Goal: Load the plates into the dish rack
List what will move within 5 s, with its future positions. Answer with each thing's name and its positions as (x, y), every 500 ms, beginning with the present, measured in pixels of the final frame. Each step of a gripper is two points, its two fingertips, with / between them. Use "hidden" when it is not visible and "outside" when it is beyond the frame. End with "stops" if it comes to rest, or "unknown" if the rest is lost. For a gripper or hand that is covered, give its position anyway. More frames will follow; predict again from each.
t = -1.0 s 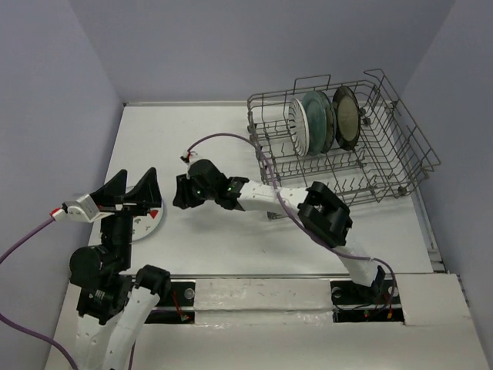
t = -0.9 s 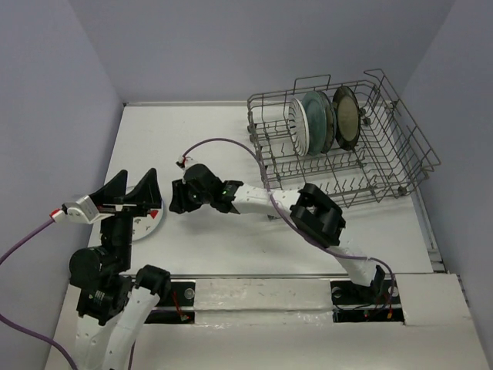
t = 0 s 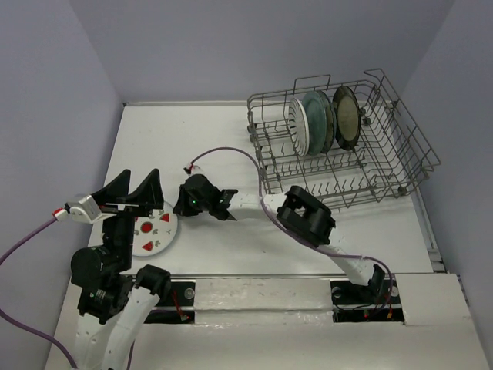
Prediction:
white plate with watermelon pattern: (146, 227) (193, 221) (186, 227) (210, 181) (233, 135) (229, 151) (226, 156) (240, 145) (258, 130) (278, 112) (277, 118)
robot's left gripper: (129, 168)/(156, 167) (134, 166)/(161, 166) (142, 163)/(169, 162) (161, 161)/(187, 161) (180, 158)/(200, 157) (200, 160)/(213, 162) (206, 162)/(206, 162) (214, 172)/(215, 173) (203, 165)/(214, 173) (187, 161)/(206, 165) (186, 162)/(206, 166)
robot's right gripper: (176, 209)/(176, 209) (215, 209)/(223, 209) (214, 217)/(214, 217) (222, 170)/(222, 170) (266, 126)/(267, 126) (260, 145)/(260, 145) (256, 149)/(257, 149) (250, 164)/(253, 161) (257, 157)/(259, 156) (307, 97)/(310, 97) (299, 113)/(302, 112)

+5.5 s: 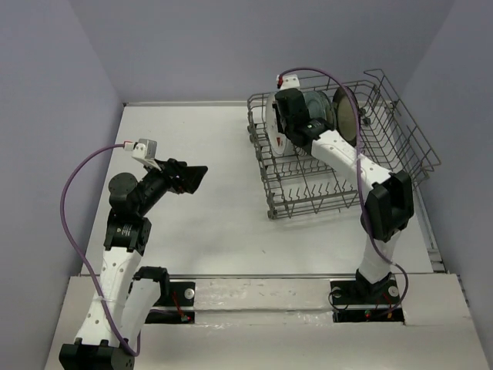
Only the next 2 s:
robot's left gripper: (186, 162)/(206, 166) (186, 162)/(205, 166) (186, 163)/(206, 166) (196, 165)/(216, 172) (189, 164)/(209, 176)
robot's right gripper: (286, 118)/(289, 118) (280, 125)/(284, 124) (269, 110)/(297, 106) (317, 145)/(343, 138) (340, 182)/(362, 171)

